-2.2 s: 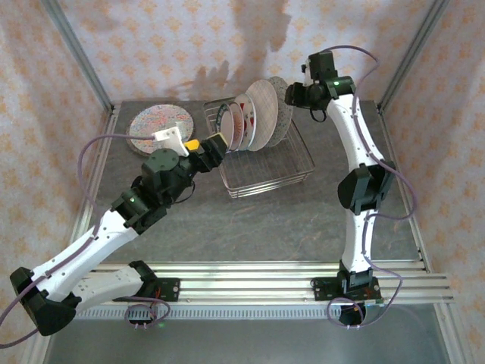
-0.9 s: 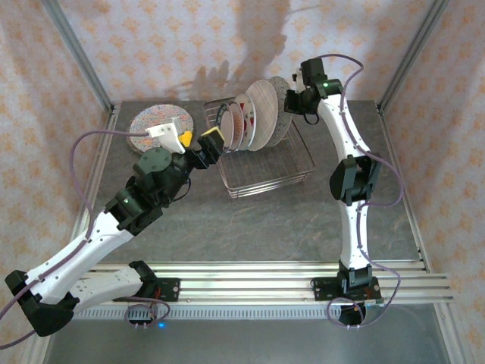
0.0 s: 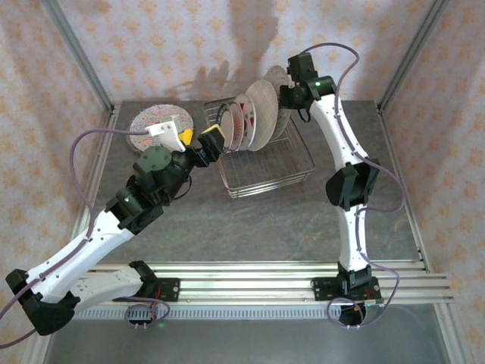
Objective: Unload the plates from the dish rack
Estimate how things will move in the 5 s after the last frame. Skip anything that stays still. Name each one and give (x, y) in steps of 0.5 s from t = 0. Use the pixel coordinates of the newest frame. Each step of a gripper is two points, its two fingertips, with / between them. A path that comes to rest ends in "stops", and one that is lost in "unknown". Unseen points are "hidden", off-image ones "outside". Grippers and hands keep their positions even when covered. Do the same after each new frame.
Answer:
white speckled plate: (277, 103) (290, 86) (316, 77) (335, 87) (334, 106) (326, 117) (323, 116) (316, 112) (301, 106) (277, 95) (222, 88)
robot's left gripper: (191, 130)/(216, 126) (195, 128)/(220, 124) (211, 127)/(234, 124) (233, 132)/(252, 124) (266, 143)/(276, 128) (282, 139)/(288, 125) (291, 136)/(293, 129) (290, 126)/(291, 124) (277, 121)/(277, 120) (251, 108)/(251, 107) (204, 105)/(204, 104)
robot's right gripper: (288, 100)/(289, 100) (305, 87)/(306, 87) (330, 84)/(331, 84) (351, 99)/(352, 100) (354, 118)/(354, 118) (342, 129)/(343, 130) (338, 131)/(338, 132) (337, 129)/(337, 129) (329, 116)/(339, 131) (309, 108)/(326, 115) (261, 128)/(281, 117)

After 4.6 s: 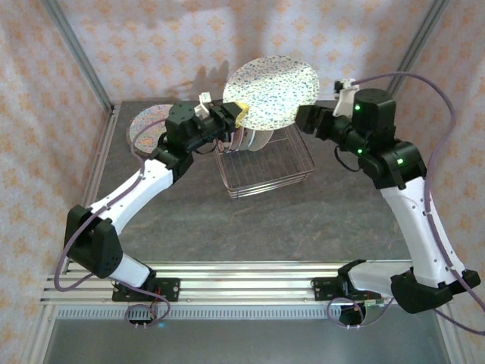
white speckled plate: (271, 93) (210, 86) (163, 111) (160, 116) (157, 121) (155, 125) (157, 127) stops
robot's left gripper: (246, 108)/(246, 107) (192, 106)/(192, 105) (154, 129)/(154, 128) (144, 141)/(144, 140) (144, 143)/(144, 142) (148, 139)/(148, 138) (149, 140)/(149, 139) (150, 141)/(150, 140) (151, 140)/(151, 140) (152, 143)/(152, 138) (152, 147)/(154, 136)
robot's right gripper: (299, 111)/(317, 113) (260, 127)/(279, 115) (254, 125)/(274, 111) (245, 121)/(265, 110) (241, 121)/(261, 111) stops

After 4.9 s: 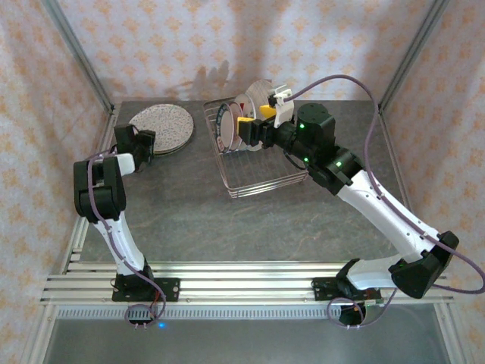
cream plaid plate: (261, 115) (261, 115) (261, 115) (261, 115) (261, 115) (261, 115) (261, 115) (261, 115) (259, 115) (264, 106) (281, 90)
robot's left gripper: (152, 146)/(153, 136) (152, 151)/(154, 139) (150, 155)/(153, 142) (144, 154)/(149, 137) (173, 124)/(185, 107) (196, 151)/(215, 142) (191, 151)/(211, 144) (189, 150)/(209, 143) (189, 149)/(208, 141) (189, 148)/(208, 140) (198, 146)/(217, 138)
robot's right gripper: (239, 120)/(260, 110) (239, 119)/(260, 110) (240, 119)/(261, 109) (256, 105)/(280, 100) (280, 82)/(302, 87) (272, 97)/(287, 100) (269, 106)/(277, 108) (271, 108)/(272, 108) (272, 107)/(272, 107) (277, 100)/(278, 100) (295, 86)/(296, 86)

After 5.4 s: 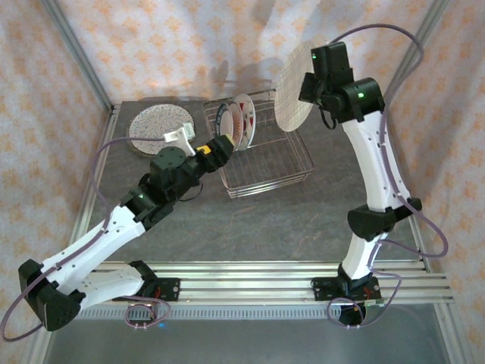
cream plaid plate: (298, 86) (314, 97) (320, 111) (313, 116) (309, 114) (307, 113) (301, 112) (284, 101) (252, 90) (216, 94) (177, 106)
robot's left gripper: (212, 146)/(229, 138) (240, 149)/(254, 139) (267, 146)/(275, 133) (281, 141)/(285, 129) (282, 136)/(282, 131) (279, 126)/(279, 125) (274, 127)/(274, 127) (259, 114)/(259, 114) (231, 109)/(231, 108) (187, 107)/(187, 106) (160, 124)/(160, 123)
robot's right gripper: (315, 87)/(316, 87) (334, 100)/(335, 101) (344, 118)/(345, 119) (335, 126)/(336, 126) (332, 128)/(333, 129) (331, 125)/(335, 131) (325, 122)/(339, 136) (328, 128)/(347, 135) (317, 127)/(336, 127) (283, 127)/(304, 118) (263, 128)/(283, 117)

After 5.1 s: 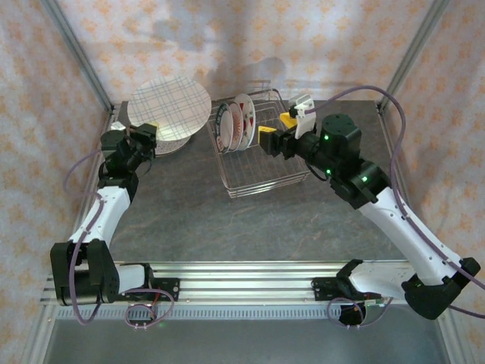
cream plaid plate: (169, 108) (159, 127) (155, 131) (155, 129) (156, 129) (158, 128) stops
robot's left gripper: (155, 126)/(155, 126) (147, 142)/(147, 141) (145, 144)/(145, 144) (145, 141)/(145, 141) (146, 142)/(146, 141) (148, 141)/(148, 140) (149, 142)/(149, 138) (149, 147)/(150, 136) (148, 148)/(151, 137) (147, 148)/(150, 136) (147, 153)/(151, 141)
robot's right gripper: (260, 128)/(280, 117) (254, 125)/(274, 114) (249, 125)/(269, 115) stops

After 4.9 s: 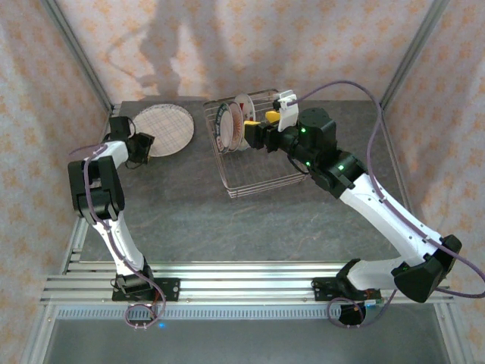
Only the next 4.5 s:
robot's left gripper: (148, 154)/(152, 142) (147, 152)/(151, 140) (145, 153)/(150, 141) (143, 151)/(148, 138) (141, 151)/(146, 138) (132, 139)/(139, 122) (164, 129)/(176, 112) (182, 155)/(195, 145) (181, 151)/(194, 142) (168, 145)/(183, 137)
robot's right gripper: (246, 123)/(266, 115) (246, 124)/(266, 116) (247, 124)/(267, 116) (247, 124)/(267, 116) (249, 123)/(269, 117) (253, 105)/(272, 104) (249, 108)/(262, 109) (247, 116)/(258, 116) (248, 118)/(258, 118) (247, 119)/(254, 119)

